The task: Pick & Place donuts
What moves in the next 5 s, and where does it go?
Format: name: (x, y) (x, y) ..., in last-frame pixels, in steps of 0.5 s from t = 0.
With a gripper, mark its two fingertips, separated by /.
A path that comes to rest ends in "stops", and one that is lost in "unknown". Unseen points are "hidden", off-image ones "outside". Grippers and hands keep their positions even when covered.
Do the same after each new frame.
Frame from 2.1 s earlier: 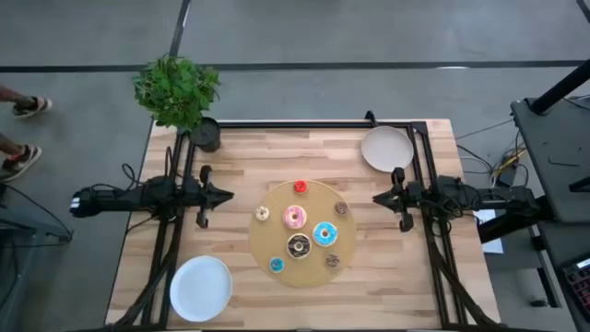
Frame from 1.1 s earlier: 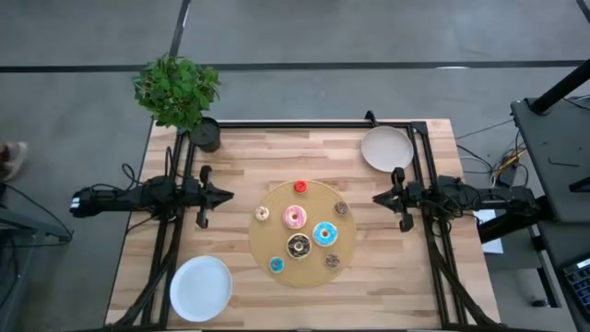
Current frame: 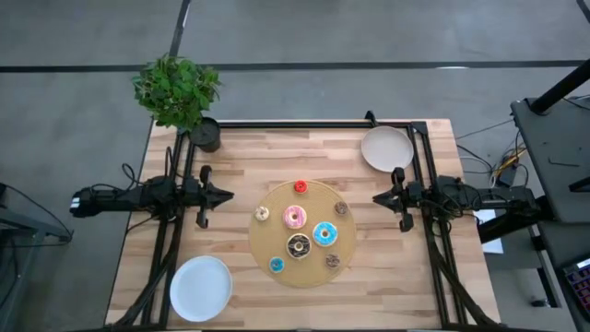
robot's left gripper: (235, 197)/(235, 197) (235, 197)/(235, 197) (235, 197)/(235, 197) (235, 197)/(235, 197) (234, 195)/(234, 195) (233, 194)/(233, 194) (226, 186)/(226, 186) (231, 191)/(231, 191) (234, 196)/(234, 196) (219, 181)/(219, 181) (231, 191)/(231, 191)
robot's right gripper: (373, 200)/(372, 199) (373, 200)/(372, 199) (373, 200)/(372, 199) (373, 200)/(372, 199) (374, 199)/(373, 197) (374, 197)/(374, 196) (382, 191)/(382, 189) (375, 197)/(375, 196) (372, 200)/(372, 199) (382, 191)/(382, 189) (375, 197)/(374, 196)

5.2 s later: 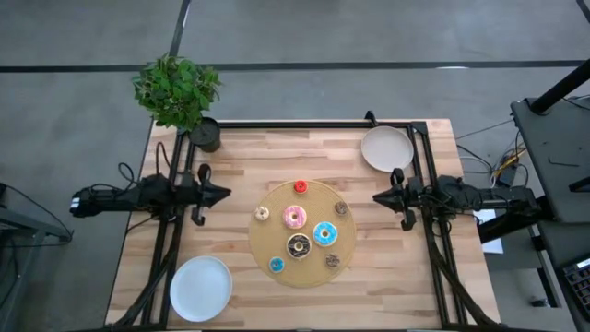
robot's right gripper: (373, 199)/(373, 198) (372, 200)/(372, 199) (372, 200)/(372, 199) (372, 200)/(372, 199) (377, 195)/(376, 194) (388, 186)/(387, 185) (402, 169)/(402, 168) (411, 158)/(411, 157) (405, 148)/(404, 147) (390, 142)/(390, 140) (376, 134)/(377, 132)

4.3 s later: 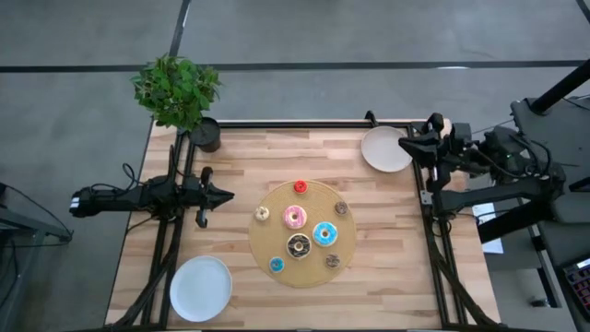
robot's right gripper: (396, 143)/(396, 141) (382, 138)/(382, 136) (365, 135)/(365, 133) (348, 132)/(348, 130) (336, 141)/(336, 139) (334, 149)/(335, 148) (333, 154)/(333, 152) (331, 166)/(331, 165) (338, 184)/(338, 183) (347, 194)/(347, 193) (348, 205)/(348, 202)

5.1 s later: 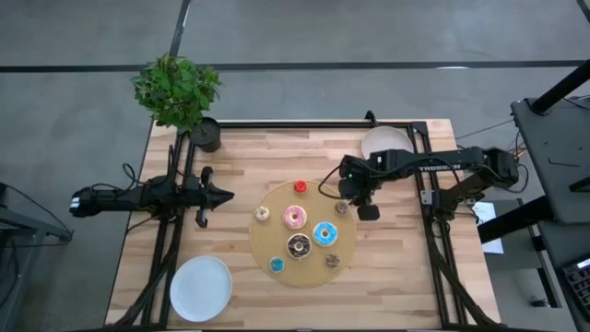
robot's right gripper: (349, 205)/(347, 201) (347, 211)/(344, 199) (341, 213)/(336, 198) (342, 217)/(335, 200) stops

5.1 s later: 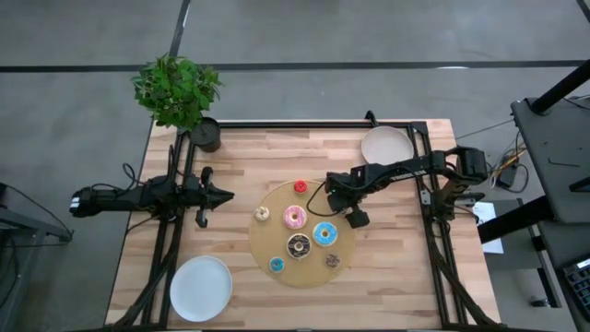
small chocolate donut: (341, 207) (341, 207) (341, 207) (340, 206) (338, 201) (338, 182) (345, 161) hidden hidden hidden hidden
robot's right gripper: (344, 217)/(337, 201) (344, 217)/(338, 202) (343, 215)/(338, 204) (342, 214)/(338, 204) (338, 207)/(333, 196) (336, 190)/(333, 179) (345, 167)/(345, 156) (353, 152)/(357, 142) (359, 142)/(367, 136) (367, 140)/(375, 134) (371, 139)/(379, 135)

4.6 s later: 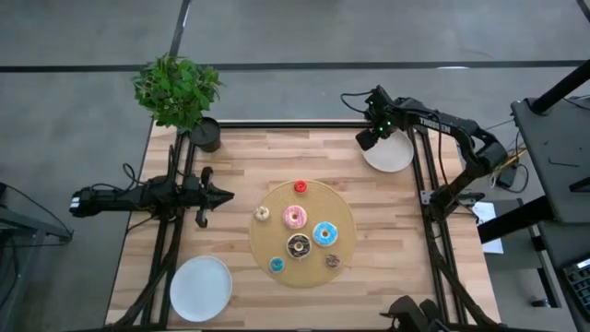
robot's right gripper: (367, 140)/(376, 135) (372, 138)/(381, 134) (374, 136)/(384, 133) (375, 137)/(385, 134) (377, 134)/(387, 132) (380, 132)/(390, 130) stops

